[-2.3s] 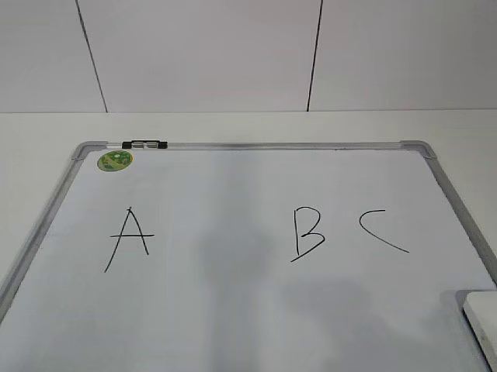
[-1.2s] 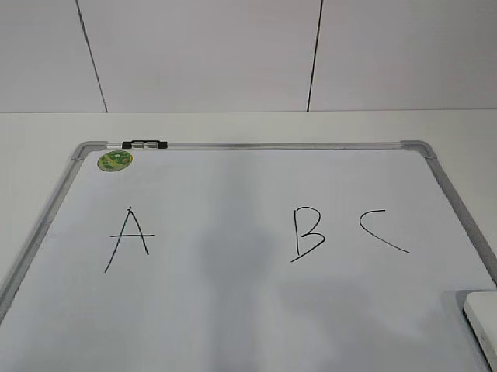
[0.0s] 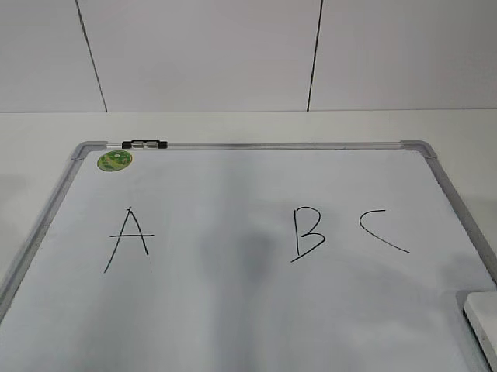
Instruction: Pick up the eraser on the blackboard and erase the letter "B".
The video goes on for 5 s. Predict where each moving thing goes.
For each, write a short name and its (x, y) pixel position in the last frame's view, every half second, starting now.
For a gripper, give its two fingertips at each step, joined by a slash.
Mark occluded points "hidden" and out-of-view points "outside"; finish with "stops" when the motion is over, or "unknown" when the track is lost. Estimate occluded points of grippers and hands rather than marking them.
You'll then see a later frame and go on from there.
left gripper: outside outside (9, 197)/(0, 197) (25, 220)/(2, 220) (33, 228)/(10, 228) (39, 235)/(18, 235) (39, 236)/(22, 235) (39, 236)/(26, 235) stops

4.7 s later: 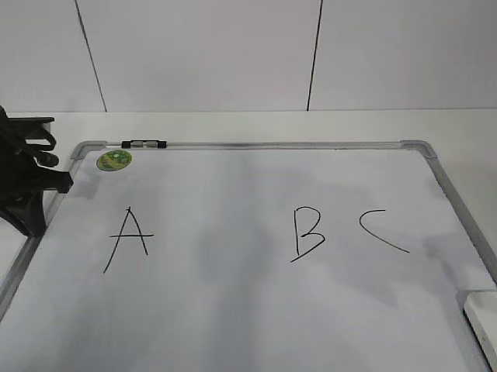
white board eraser: (495, 338) (495, 338) (495, 338) (495, 338) (495, 338) (495, 338) (495, 338) (495, 326) (449, 294) (388, 258) (328, 221)
right gripper: outside outside (494, 351)/(495, 347) (487, 343)/(495, 339) (486, 352)/(495, 346) (487, 367)/(495, 358) (488, 370)/(495, 359) (488, 357)/(495, 347) (435, 318)/(456, 307) (369, 273)/(404, 261) (303, 229)/(353, 214)

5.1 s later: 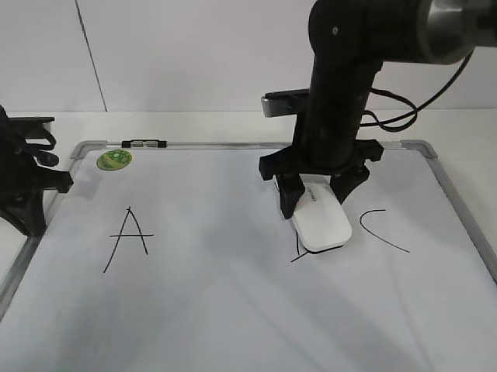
white board eraser: (314, 212) (312, 228) (313, 228) (331, 219) (307, 232) (283, 247) (294, 242) (321, 216) (287, 219) (235, 237) (266, 217)
right gripper: (287, 218)/(340, 203) (286, 236)/(338, 221) (286, 236)/(339, 221) (306, 225)/(358, 214) (281, 240)/(332, 224) (256, 256)/(306, 235) (266, 249)/(317, 231) (295, 221)/(345, 210) (262, 225)/(310, 210) (207, 246)/(258, 225) (240, 224)/(289, 208)

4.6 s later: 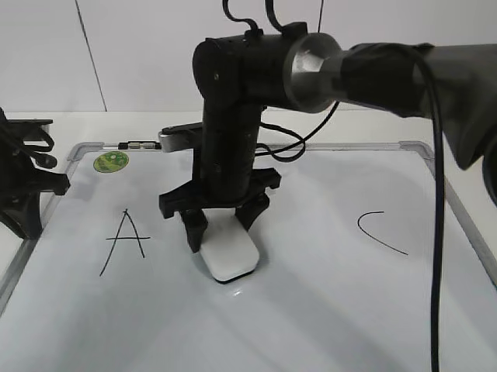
white board eraser: (224, 242) (277, 211) (303, 169) (339, 149) (417, 178) (446, 198) (455, 209) (460, 218) (460, 223) (456, 228) (455, 229)
right gripper: (195, 251)/(246, 229) (252, 217)/(300, 203) (279, 174)/(328, 164) (311, 154)/(366, 143) (385, 183)/(446, 172) (414, 202)/(476, 194) (425, 212)/(487, 208) (431, 221)/(492, 218) (432, 227)/(493, 223) (429, 228)/(488, 227) (426, 186)/(481, 188)

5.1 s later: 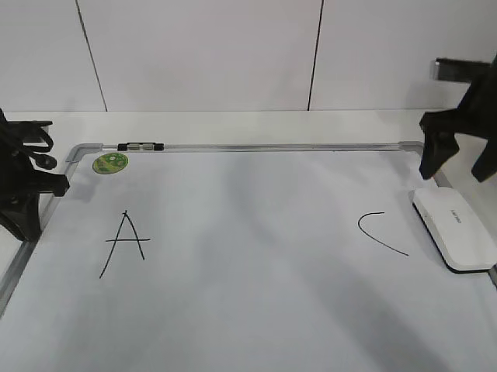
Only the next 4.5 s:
left gripper: (34, 241)/(23, 239) (42, 239)/(23, 239) (41, 211)/(13, 212) (17, 157)/(3, 158) outside outside outside outside outside outside
right gripper: (426, 178)/(480, 181) (431, 128)/(485, 135) (462, 78)/(493, 88) outside outside outside outside outside outside outside

